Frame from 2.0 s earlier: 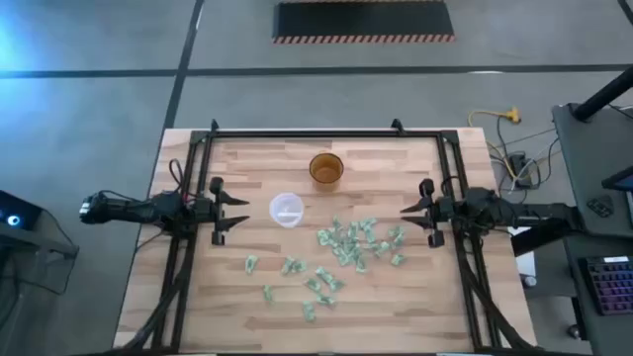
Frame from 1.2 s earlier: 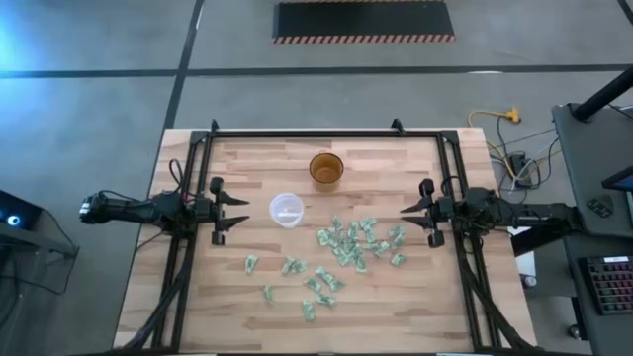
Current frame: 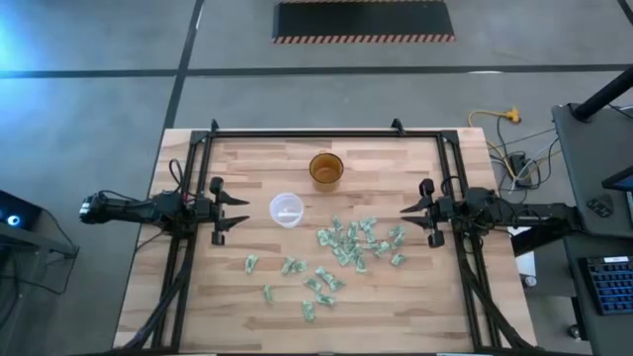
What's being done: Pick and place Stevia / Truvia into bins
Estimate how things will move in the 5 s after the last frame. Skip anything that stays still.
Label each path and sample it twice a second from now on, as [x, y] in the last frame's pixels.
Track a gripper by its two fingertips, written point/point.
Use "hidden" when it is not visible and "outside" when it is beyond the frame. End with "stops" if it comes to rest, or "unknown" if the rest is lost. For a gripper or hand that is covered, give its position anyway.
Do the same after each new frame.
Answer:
robot's left gripper: [251, 206]/[251, 218] [251, 206]/[251, 218] [251, 206]/[251, 218] [247, 200]/[247, 212] [252, 232]/[248, 243] [260, 237]/[255, 248] [262, 238]/[261, 249] [257, 249]/[259, 259] [249, 255]/[254, 264] [246, 255]/[251, 265] [247, 264]/[248, 265]
robot's right gripper: [401, 217]/[400, 213] [401, 216]/[401, 212] [404, 213]/[403, 209] [408, 210]/[407, 206] [409, 208]/[409, 204] [413, 210]/[413, 206] [393, 218]/[392, 214] [378, 219]/[377, 215] [370, 224]/[369, 219] stops

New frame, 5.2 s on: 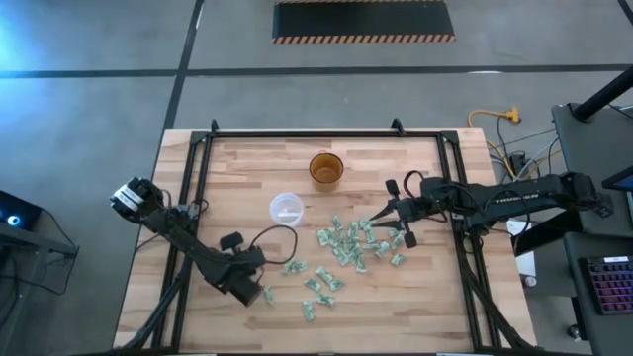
robot's left gripper: [253, 260]/[253, 261] [274, 227]/[274, 227] [285, 202]/[285, 202] [285, 200]/[286, 204] [284, 213]/[285, 224] [271, 250]/[271, 262] [267, 257]/[266, 269] stops

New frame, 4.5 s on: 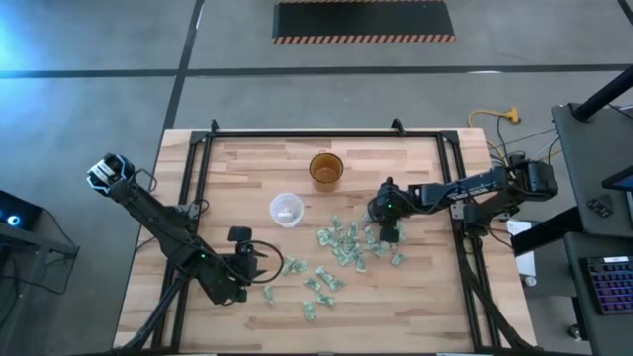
green sweetener packet: [371, 219] [367, 216] [347, 215] [315, 214] [293, 209] [289, 210] stops
robot's left gripper: [267, 256]/[266, 268] [267, 256]/[266, 268] [267, 256]/[266, 268] [266, 255]/[266, 267] [267, 256]/[266, 267] [267, 256]/[266, 268] [265, 272]/[263, 283] [268, 284]/[266, 295] [267, 285]/[266, 296] [266, 289]/[265, 295] [271, 282]/[271, 283]
robot's right gripper: [373, 220]/[373, 214] [371, 215]/[371, 215] [348, 218]/[348, 218] [319, 216]/[319, 216] [290, 207]/[290, 207] [291, 206]/[290, 201] [325, 237]/[321, 228] [353, 240]/[350, 233] [367, 237]/[364, 230] stops

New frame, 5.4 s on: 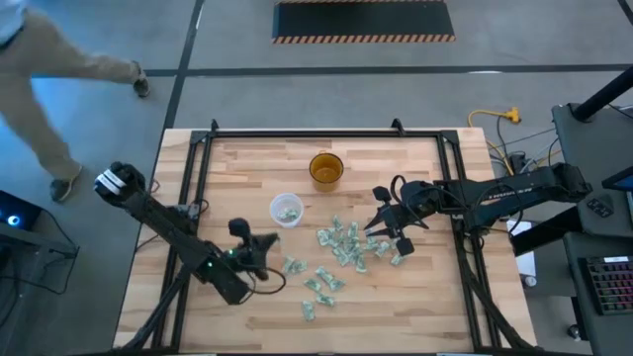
green sweetener packet: [278, 238] [285, 213] stops
green sweetener packet: hidden hidden hidden hidden hidden hidden hidden [384, 223] [357, 206] [319, 198] [295, 202]
robot's left gripper: [277, 233]/[277, 233] [284, 202]/[284, 202] [283, 198]/[286, 206] [284, 209]/[287, 221] [283, 212]/[285, 224] [282, 213]/[284, 224] [282, 213]/[284, 224] [282, 213]/[284, 224] [271, 210]/[274, 222] [270, 212]/[272, 224] [267, 217]/[269, 229]
robot's right gripper: [366, 235]/[365, 231] [367, 235]/[365, 231] [368, 237]/[367, 233] [378, 237]/[377, 233] [391, 232]/[391, 229] [393, 234]/[393, 231] [394, 233]/[394, 232] [386, 226]/[386, 226] [351, 208]/[351, 208] [310, 198]/[310, 198] [289, 205]/[289, 205]

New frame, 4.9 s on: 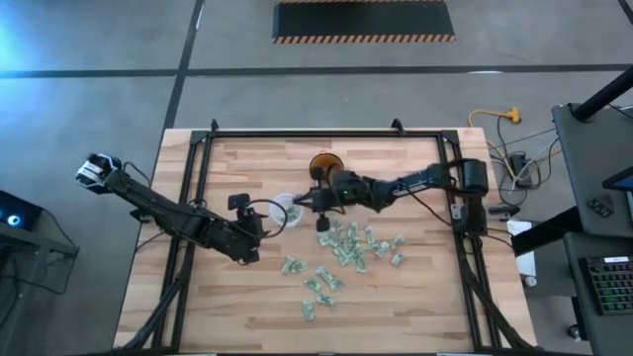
green sweetener packet: [296, 200] [290, 209] stops
green sweetener packet: [288, 265] [288, 265] [288, 265] [288, 265] [288, 267] [289, 276] [291, 279] [291, 279] [292, 280] [291, 281] [286, 269]
robot's left gripper: [267, 217]/[269, 229] [267, 220]/[269, 232] [276, 242]/[275, 254] [283, 255]/[284, 267] [286, 260]/[288, 272] [284, 265]/[285, 276] [284, 267]/[284, 277] [286, 273]/[285, 283] [290, 272]/[289, 283] [292, 274]/[291, 281] [285, 270]/[285, 271]
robot's right gripper: [293, 202]/[293, 202] [287, 209]/[287, 207] [319, 225]/[316, 217] [357, 221]/[355, 215] [379, 214]/[379, 209] stops

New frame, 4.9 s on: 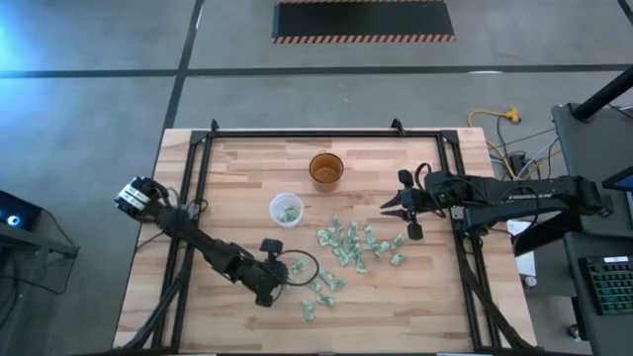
green sweetener packet: [287, 278] [284, 233] [282, 207] [283, 208] stops
green sweetener packet: [398, 241] [398, 241] [398, 241] [398, 241] [398, 241] [398, 241] hidden hidden hidden hidden [296, 196]
robot's left gripper: [287, 275]/[287, 275] [279, 223]/[279, 224] [278, 201]/[278, 201] [277, 195]/[280, 203] [280, 212]/[283, 224] [279, 217]/[282, 230] [279, 217]/[282, 230] [279, 217]/[282, 230] [279, 217]/[282, 230] [276, 217]/[279, 229] [274, 220]/[276, 233]
robot's right gripper: [381, 213]/[380, 209] [381, 213]/[380, 210] [379, 212]/[379, 209] [380, 214]/[380, 211] [390, 234]/[389, 231] [396, 246]/[395, 243] [394, 244]/[394, 241] [390, 241]/[390, 241] [362, 219]/[362, 219] [331, 201]/[331, 201] [294, 196]/[294, 196]

